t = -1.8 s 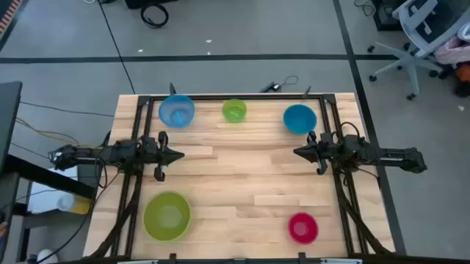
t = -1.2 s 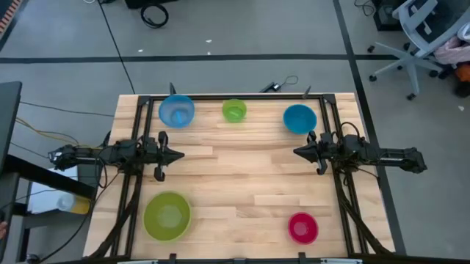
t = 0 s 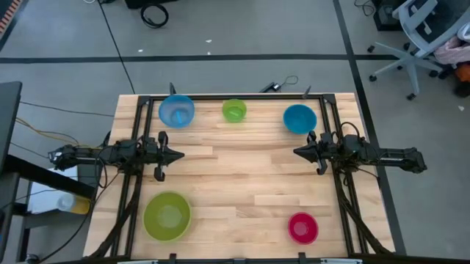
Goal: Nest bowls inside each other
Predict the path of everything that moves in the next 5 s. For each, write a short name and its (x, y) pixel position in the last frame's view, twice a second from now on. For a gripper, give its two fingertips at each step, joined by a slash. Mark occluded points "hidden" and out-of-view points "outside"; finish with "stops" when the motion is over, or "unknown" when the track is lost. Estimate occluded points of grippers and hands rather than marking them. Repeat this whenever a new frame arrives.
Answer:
translucent blue bowl: (176, 111) (176, 111) (176, 111) (176, 111) (176, 111) (176, 111) (176, 111) (176, 111) (182, 117) (178, 159) (159, 207)
robot's left gripper: (184, 155)/(184, 156) (184, 155)/(184, 156) (182, 150)/(182, 150) (169, 135)/(169, 135) (178, 130)/(179, 131) (168, 123)/(175, 123) (161, 118)/(169, 117) (157, 118)/(165, 117) (166, 118)/(166, 118) (182, 146)/(182, 146) (166, 195)/(166, 195)
robot's right gripper: (294, 151)/(294, 151) (294, 151)/(294, 151) (298, 139)/(298, 139) (307, 118)/(307, 117) (283, 122)/(284, 122) (254, 117)/(259, 116) (246, 122)/(251, 121) (248, 125)/(253, 124) stops

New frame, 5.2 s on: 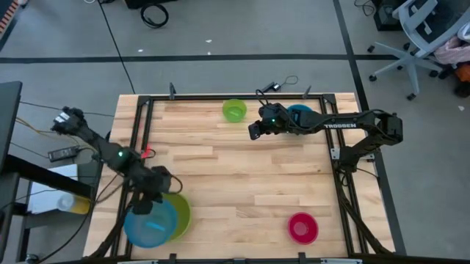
translucent blue bowl: (151, 222) (167, 216) stops
opaque teal bowl: (300, 119) (300, 119) (300, 119) (300, 119) (300, 119) (281, 123) (261, 127) (250, 128) (250, 125) (252, 125) (245, 123)
robot's left gripper: (162, 202)/(162, 203) (172, 193)/(172, 197) (170, 188)/(171, 201) (183, 161)/(188, 172) (185, 139)/(194, 146) (191, 121)/(201, 125) (225, 120)/(233, 122) (230, 115)/(236, 118) (235, 113)/(241, 116) (236, 116)/(237, 117) (235, 114)/(236, 114)
robot's right gripper: (249, 127)/(252, 126) (251, 129)/(253, 128) (252, 130)/(255, 129) (280, 124)/(286, 120) (283, 129)/(288, 126) (271, 136)/(271, 136) (248, 152)/(248, 151) (250, 143)/(250, 143) (249, 140)/(249, 139) (249, 141)/(249, 140) (245, 138)/(245, 133)

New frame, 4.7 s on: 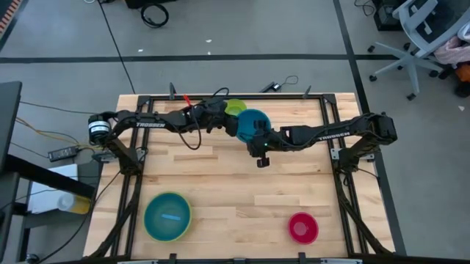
opaque teal bowl: (253, 126) (241, 121) (211, 119) (170, 120) (161, 121) (160, 121) (162, 120) (167, 120) (177, 120) (181, 120) (181, 120)
robot's left gripper: (236, 117)/(236, 117) (232, 111)/(232, 111) (213, 107)/(213, 107) (202, 117)/(202, 117) (177, 125)/(177, 125) (162, 119)/(171, 121) (161, 116)/(172, 117) (181, 121)/(189, 123) (190, 118)/(198, 122) (169, 110)/(178, 111) (170, 116)/(173, 117)
robot's right gripper: (248, 143)/(248, 141) (244, 135)/(246, 129) (262, 114)/(267, 109) (267, 116)/(272, 113) (263, 129)/(268, 127) stops

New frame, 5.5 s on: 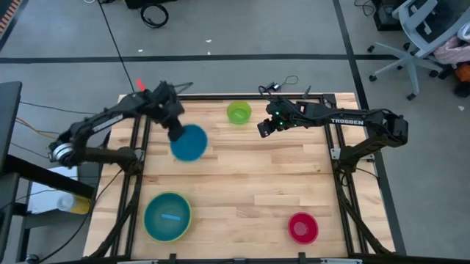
opaque teal bowl: (189, 142) (160, 200) (162, 206) (164, 212) (165, 218) stops
small translucent green bowl: (239, 112) (239, 112) (239, 112) (239, 112) (239, 112) (237, 112) (233, 116) (232, 116) (230, 120) (210, 141) (174, 186)
robot's left gripper: (185, 131)/(185, 131) (169, 182)/(169, 182) (176, 200)/(175, 201) (171, 197)/(171, 206) (170, 175)/(174, 185) (175, 153)/(183, 161) (198, 111)/(207, 114) (218, 105)/(224, 112) (216, 109)/(221, 113) (211, 120)/(211, 121) (172, 181)/(172, 181)
robot's right gripper: (261, 127)/(266, 125) (261, 126)/(266, 124) (261, 125)/(266, 122) (263, 119)/(268, 117) (251, 118)/(256, 118) (244, 114)/(249, 114) (241, 114)/(242, 114) (241, 110)/(242, 110) (239, 113)/(239, 113) (241, 115)/(246, 112) (276, 104)/(284, 100)

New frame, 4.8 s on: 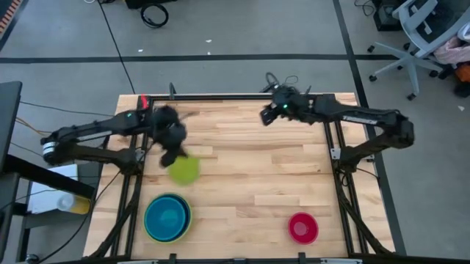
small translucent green bowl: (184, 169) (159, 211) (164, 214) (168, 216) stops
pink bowl: (303, 228) (303, 228) (303, 228) (303, 228) (303, 228) (300, 223) (278, 181) (257, 145) (244, 128) (220, 138) (180, 179)
robot's left gripper: (189, 156)/(189, 156) (169, 199)/(169, 199) (179, 200)/(177, 206) (191, 181)/(193, 192) (210, 151)/(215, 160) (210, 141)/(215, 150) (209, 138)/(215, 146) (230, 129)/(236, 137) (233, 118)/(238, 125) (228, 122)/(228, 122) (176, 173)/(176, 173)
robot's right gripper: (263, 107)/(270, 103) (280, 104)/(288, 101) (281, 141)/(287, 134) (297, 193)/(298, 183) (305, 220)/(304, 211) (307, 225)/(306, 218) (290, 202)/(290, 201) (267, 136)/(268, 136) (253, 121)/(254, 120) (243, 124)/(247, 121) (255, 109)/(263, 105)

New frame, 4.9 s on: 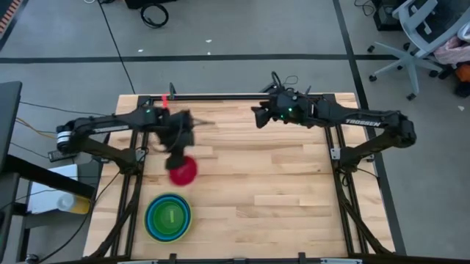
pink bowl: (182, 170) (170, 216) stops
robot's left gripper: (188, 162)/(188, 162) (176, 207)/(176, 208) (169, 208)/(169, 211) (172, 191)/(173, 202) (229, 127)/(231, 136) (206, 118)/(206, 122) (184, 145)/(184, 145) (178, 149)/(178, 149) (175, 148)/(175, 148) (181, 151)/(181, 151) (183, 152)/(183, 152)
robot's right gripper: (251, 109)/(259, 104) (258, 109)/(267, 105) (259, 107)/(267, 102) (256, 112)/(263, 107) (240, 124)/(240, 116) (250, 133)/(250, 132) (273, 139)/(272, 139) (285, 145)/(285, 145) (293, 149)/(293, 149) (292, 153)/(292, 153) (292, 153)/(292, 153)

